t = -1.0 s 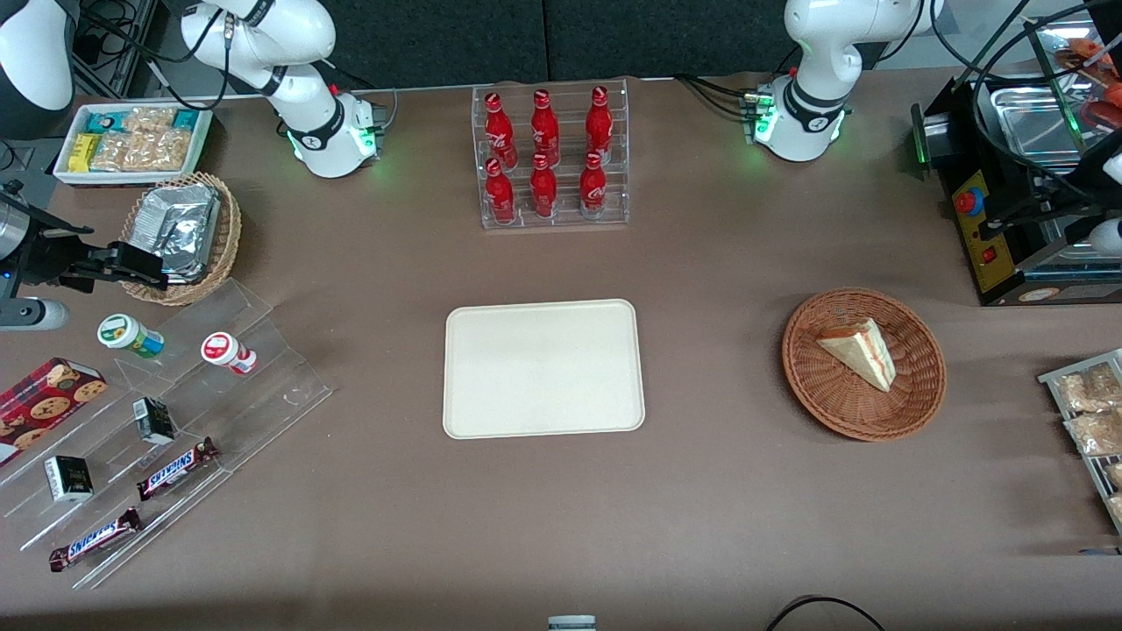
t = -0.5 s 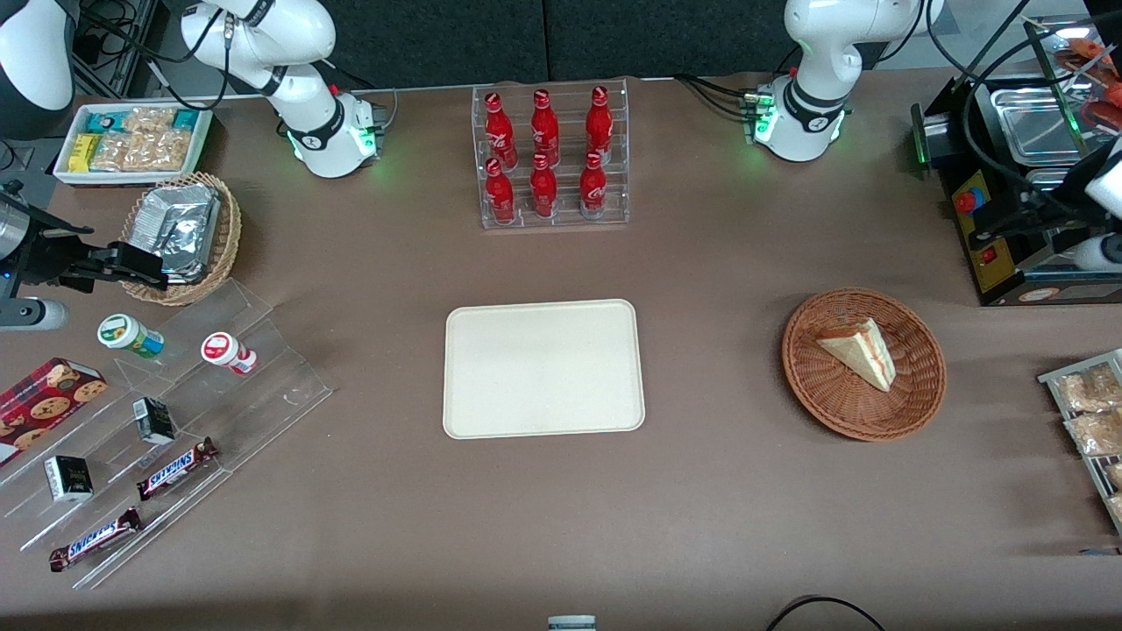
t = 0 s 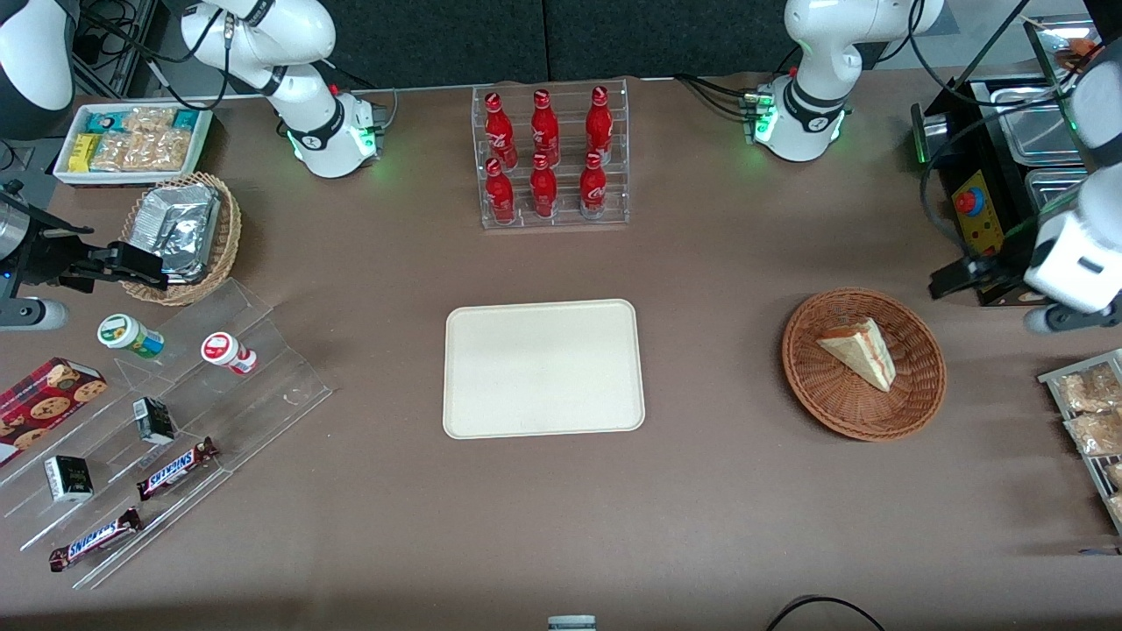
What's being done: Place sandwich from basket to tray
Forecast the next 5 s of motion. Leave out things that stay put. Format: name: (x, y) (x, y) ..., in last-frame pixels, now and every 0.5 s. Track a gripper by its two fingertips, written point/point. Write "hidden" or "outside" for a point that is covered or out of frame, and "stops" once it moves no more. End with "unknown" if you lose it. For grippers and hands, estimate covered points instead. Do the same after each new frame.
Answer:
triangular sandwich: (861, 352) (861, 352) (861, 352) (861, 352) (861, 352) (861, 352) (864, 348) (829, 339) (719, 355) (631, 379) (595, 379)
gripper: (933, 295)/(995, 282) (903, 339)/(945, 309) (870, 348)/(905, 317) (860, 354)/(893, 323) (852, 361)/(883, 330) (852, 355)/(868, 338) (860, 342)/(867, 335) (831, 327)/(841, 321) (706, 323)/(717, 319) (619, 353)/(631, 351) (587, 355)/(598, 355)

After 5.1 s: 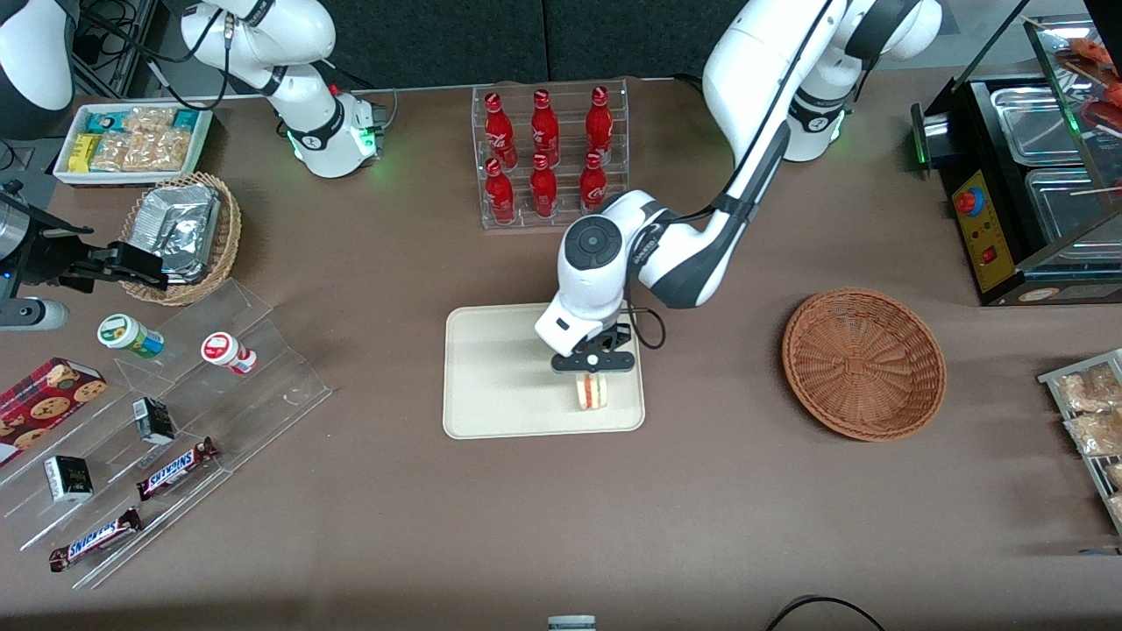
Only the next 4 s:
triangular sandwich: (591, 379) (575, 373) (573, 372) stops
gripper: (584, 355)/(594, 354) (569, 353)/(580, 353) (568, 352)/(581, 353) (551, 350)/(595, 351) (561, 340)/(614, 336) (674, 324)/(736, 305) (803, 279)/(869, 253) (915, 203)/(984, 184) (935, 199)/(1005, 180)

